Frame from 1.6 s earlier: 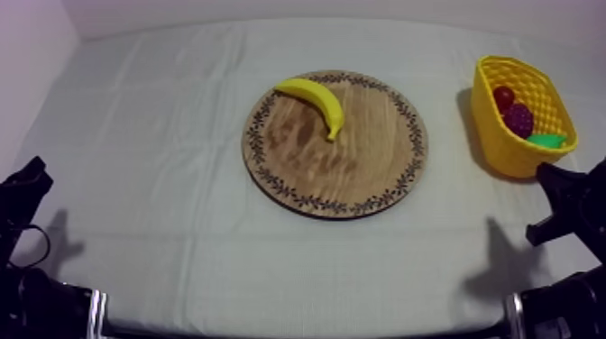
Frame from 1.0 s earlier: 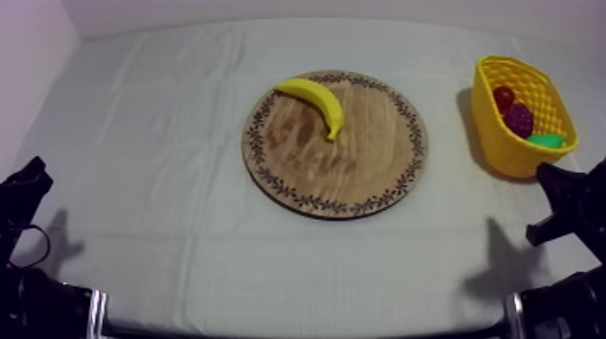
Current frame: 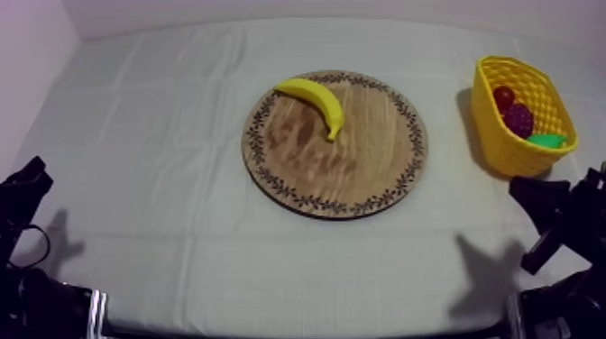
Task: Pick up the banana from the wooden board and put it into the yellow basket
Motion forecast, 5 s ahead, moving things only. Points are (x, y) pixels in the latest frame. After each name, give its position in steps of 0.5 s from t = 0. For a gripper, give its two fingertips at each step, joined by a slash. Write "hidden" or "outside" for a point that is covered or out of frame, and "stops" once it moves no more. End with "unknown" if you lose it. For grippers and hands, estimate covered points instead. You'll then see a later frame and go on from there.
yellow banana: (317, 99) (317, 99) (317, 99) (317, 99) (317, 99) (317, 99) (317, 99) (317, 99) (317, 99) (319, 92) (323, 74)
robot's right gripper: (515, 180)/(516, 180) (528, 118)/(528, 118) (494, 40)/(494, 39) outside (326, 6)/(327, 6) (320, 20)/outside (308, 39)/outside (311, 87)/(348, 46) (304, 107)/(339, 68) (304, 112)/(334, 79) (311, 107)/(324, 92)

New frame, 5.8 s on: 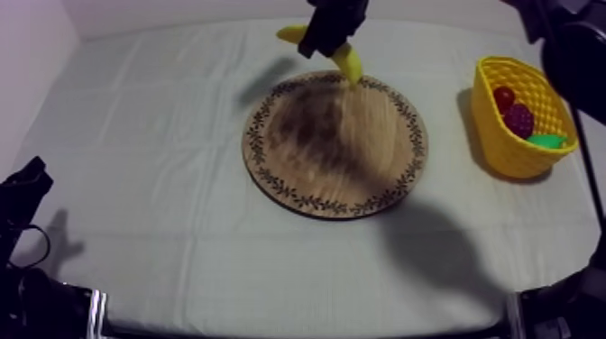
yellow banana: (329, 45) (370, 23) (463, 17) (498, 37) (524, 61) (535, 88) (519, 109) (505, 113) hidden hidden hidden
robot's right gripper: (322, 51)/(337, 36) (361, 25)/(378, 11) (452, 16)/(470, 7) (526, 31)/(544, 25) (541, 47)/(558, 42) (525, 92)/(543, 87) (509, 107)/(544, 97) (503, 92)/(550, 80) (511, 86)/(548, 75) (542, 107)/(555, 100) (532, 162)/(533, 161)

